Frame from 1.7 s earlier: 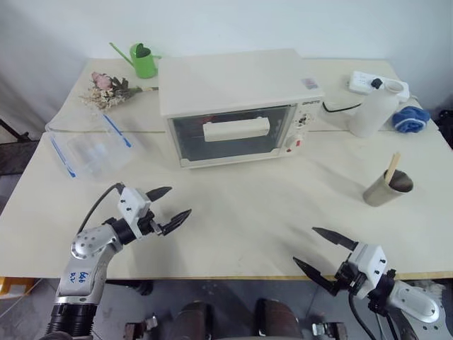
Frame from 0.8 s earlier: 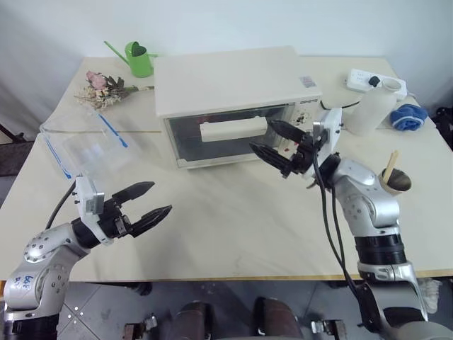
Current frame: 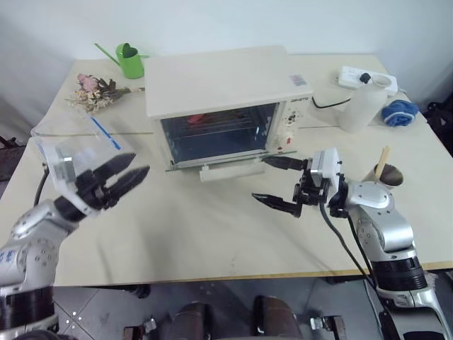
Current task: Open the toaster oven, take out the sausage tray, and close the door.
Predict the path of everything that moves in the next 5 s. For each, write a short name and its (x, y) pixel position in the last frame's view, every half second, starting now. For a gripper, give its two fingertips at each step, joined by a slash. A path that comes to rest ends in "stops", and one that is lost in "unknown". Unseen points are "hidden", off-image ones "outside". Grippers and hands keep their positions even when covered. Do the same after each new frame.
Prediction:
white toaster oven: (225, 105) (243, 109) (261, 113) (255, 115) (243, 115) (241, 116) (246, 118) (245, 118) (240, 118) (233, 118) (233, 115)
glass oven door with white handle: (229, 165) (251, 175) (273, 186) (271, 183) (262, 178) (257, 185) (254, 198) (253, 204) (250, 207) (245, 208) (240, 204)
metal baking tray: (214, 117) (230, 123) (246, 128) (241, 131) (231, 131) (228, 132) (231, 132) (229, 132) (224, 133) (217, 135) (218, 134)
split red sausage: (200, 116) hidden hidden hidden (210, 135) (211, 136) (215, 136) (213, 137) (209, 138) (203, 139) hidden
left gripper: (136, 154)/(149, 166) (161, 169)/(167, 177) (185, 184)/(185, 187) (191, 180)/(192, 183) (199, 172)/(199, 175) (207, 175)/(208, 177) (216, 188)/(217, 191) (208, 191)/(213, 200) (180, 184)/(195, 207) (179, 186)/(195, 209) (185, 170)/(200, 192)
right gripper: (261, 159)/(251, 194) (285, 173)/(270, 206) (309, 186)/(288, 217) (305, 183)/(284, 214) (293, 180)/(273, 210) (300, 188)/(280, 219) (327, 199)/(306, 230) (319, 178)/(297, 209) (256, 136)/(238, 166) (231, 136)/(224, 146) (230, 138)/(229, 141)

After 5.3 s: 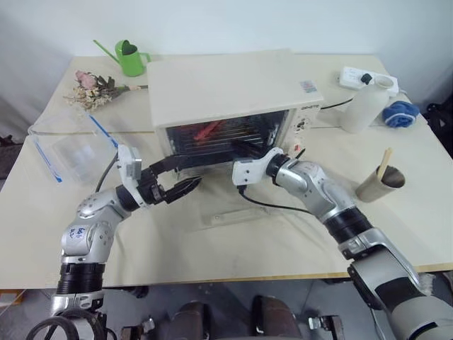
glass oven door with white handle: (232, 198) (230, 194) (239, 193) (238, 192) (237, 192) (237, 192) (237, 192) (238, 193) (236, 191) (239, 181) (236, 157)
metal baking tray: (219, 133) (224, 154) (236, 175) (230, 178) (224, 181) (214, 186) (206, 185) (168, 200) (136, 214) (90, 209) (106, 209)
smooth red sausage: (195, 125) (199, 141) (210, 161) (201, 165) (192, 169) (183, 172) (177, 177) (138, 197) (112, 223) (69, 227) (84, 224)
split red sausage: (209, 128) (213, 149) (228, 169) (219, 172) (211, 175) (205, 178) (201, 180) (175, 197) (159, 207) (123, 195) (134, 200)
left gripper: (188, 157)/(202, 178) (185, 149)/(200, 169) (166, 183)/(177, 186) (175, 186)/(180, 188) (183, 188)/(183, 191) (193, 190)/(192, 194) (186, 189)/(185, 194) (150, 207)/(149, 213) (120, 227)/(120, 234) (77, 232)/(79, 239) (91, 227)/(93, 233)
right gripper: (231, 142)/(231, 145) (236, 168)/(236, 172) (246, 189)/(248, 193) (242, 191)/(243, 195) (237, 193)/(238, 197) (231, 198)/(232, 201) (242, 193)/(243, 207) (282, 189)/(278, 219) (296, 198)/(296, 201) (280, 181)/(280, 184) (287, 175)/(285, 189)

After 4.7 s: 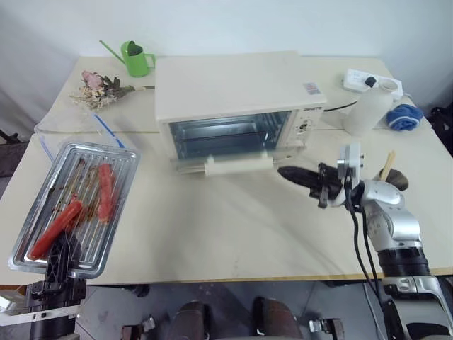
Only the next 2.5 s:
glass oven door with white handle: (236, 163) (235, 153) (234, 142) (236, 140) (233, 141) (231, 141)
metal baking tray: (76, 208) (127, 209) (178, 211) (206, 210) (218, 215) (229, 219)
smooth red sausage: (56, 229) (104, 220) (151, 210) (182, 202) (196, 203) (211, 203)
split red sausage: (105, 193) (154, 205) (202, 217) (226, 221) (235, 227) (245, 232)
left gripper: (64, 232)/(67, 238) (108, 223)/(110, 229) (153, 215)/(153, 220) (176, 210)/(178, 215) (177, 214)/(185, 221) (179, 219)/(193, 227)
right gripper: (278, 169)/(278, 171) (293, 180)/(289, 200) (308, 191)/(300, 229) (318, 202)/(306, 242) (323, 207)/(309, 246) (327, 212)/(311, 250)

